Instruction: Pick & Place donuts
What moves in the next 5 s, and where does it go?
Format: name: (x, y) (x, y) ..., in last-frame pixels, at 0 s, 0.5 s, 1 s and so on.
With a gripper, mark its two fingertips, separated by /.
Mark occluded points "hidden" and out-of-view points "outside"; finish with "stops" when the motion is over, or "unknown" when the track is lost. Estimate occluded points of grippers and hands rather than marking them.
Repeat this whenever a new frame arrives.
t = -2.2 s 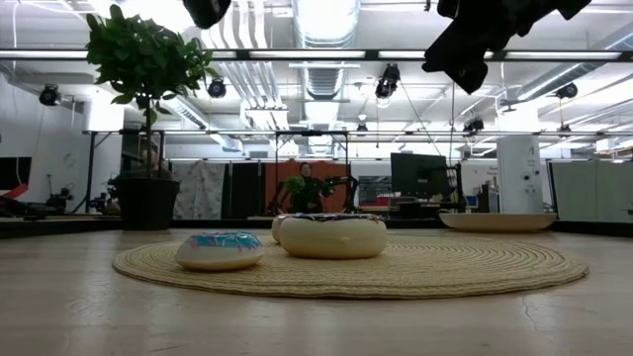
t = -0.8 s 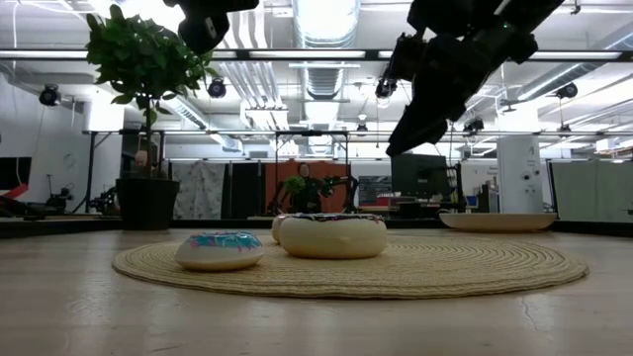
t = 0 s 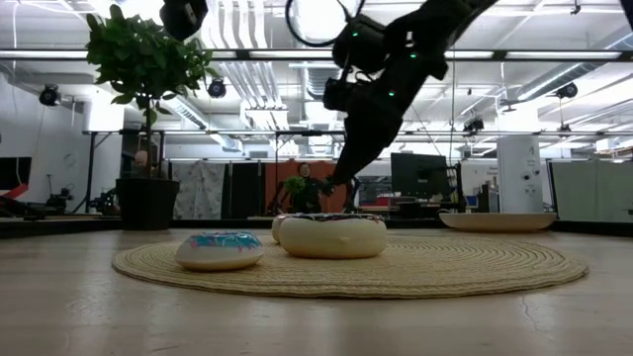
small pink frosted donut: hidden hidden hidden hidden hidden hidden hidden hidden hidden (324, 200) (339, 179)
robot's right gripper: (334, 180)/(336, 184) (315, 187)/(316, 190) (314, 200)/(315, 201) (320, 215)/(320, 215) (323, 229)/(322, 227) (323, 229)/(322, 227) (323, 228)/(322, 227) (323, 228)/(321, 227) (323, 226)/(322, 225) (323, 197)/(322, 199) (342, 179)/(341, 183)

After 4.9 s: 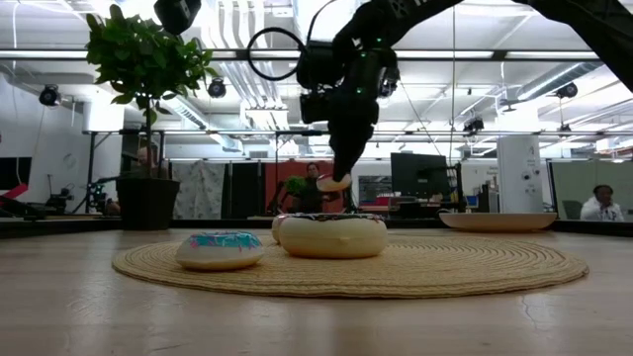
small pink frosted donut: (334, 182) (360, 163) (389, 140) (432, 134) (459, 150) (478, 172) (490, 186) (496, 191) (499, 197) (502, 202) (515, 209)
robot's right gripper: (336, 180)/(335, 184) (356, 160)/(355, 165) (388, 139)/(389, 143) (432, 133)/(435, 136) (457, 152)/(465, 152) (471, 175)/(484, 174) (483, 191)/(498, 190) (490, 193)/(505, 191) (492, 201)/(508, 199) (495, 205)/(510, 203) (509, 210)/(522, 208)

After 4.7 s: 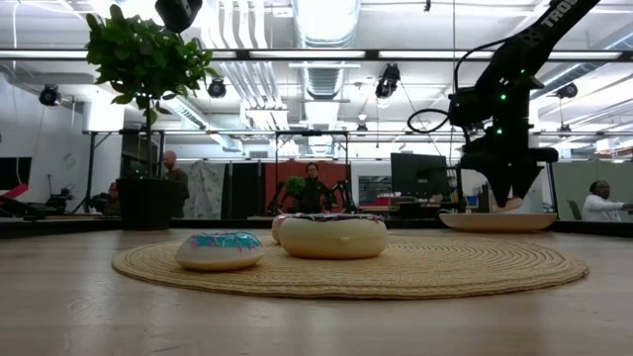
small pink frosted donut: (506, 205) (521, 212) (525, 215) (525, 217) hidden hidden hidden hidden hidden hidden hidden
robot's left gripper: outside outside outside outside outside outside outside outside outside outside (253, 8)/outside
robot's right gripper: (501, 207)/(515, 205) (514, 215)/(527, 212) (519, 221)/(531, 218) (519, 223)/(533, 220) (515, 224)/(535, 219) (471, 179)/(491, 184) (450, 117)/(465, 132) (419, 66)/(424, 91) (415, 76)/(418, 101) (418, 76)/(421, 101) (426, 32)/(426, 61)

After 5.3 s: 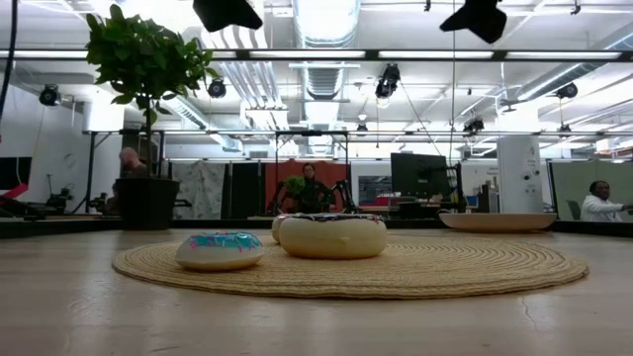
robot's left gripper: (260, 22)/(253, 2) (278, 50)/(272, 35) (281, 60)/(276, 47) (286, 90)/(278, 79) (302, 92)/(292, 84) (299, 138)/(285, 135) (293, 193)/(277, 195) (299, 190)/(276, 193) (309, 192)/(287, 197) (308, 206)/(284, 211) (304, 224)/(279, 231)
robot's right gripper: outside/(440, 29) outside/(466, 5) outside outside outside outside outside outside outside stops

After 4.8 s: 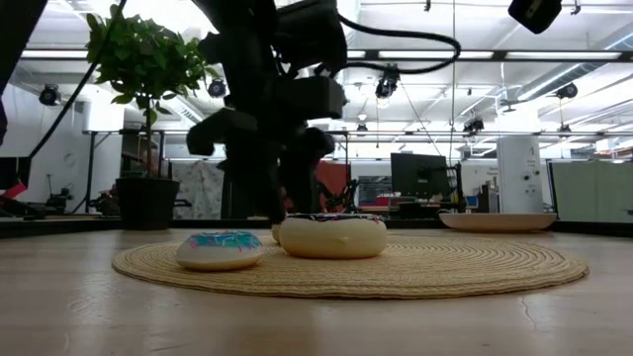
large pink frosted donut: (310, 229) (309, 229) (306, 229) (306, 229) (307, 224) (304, 225) (301, 224) (297, 219) (293, 213) (267, 172) (236, 124)
robot's left gripper: (306, 217)/(282, 224) (303, 231)/(279, 239) (299, 232)/(284, 238) (301, 230)/(286, 235) (304, 221)/(290, 226) (300, 223)/(286, 227) (296, 224)/(282, 227) (294, 225)/(281, 227) (287, 216)/(275, 218) (286, 152)/(273, 149) (226, 122)/(206, 114)

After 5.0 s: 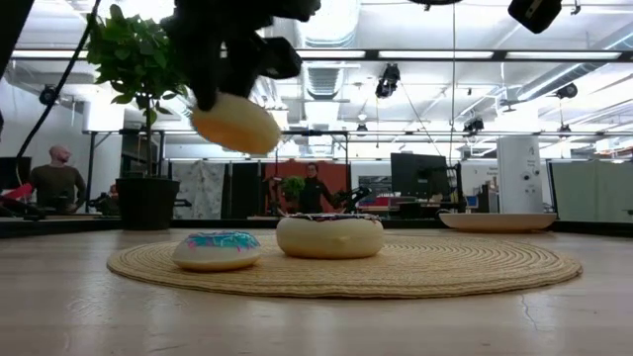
large pink frosted donut: (236, 124) (155, 64) (61, 6) hidden hidden hidden hidden hidden hidden hidden hidden
robot's left gripper: (226, 122)/(206, 114) (152, 61)/(122, 43) outside outside outside outside outside outside outside outside outside

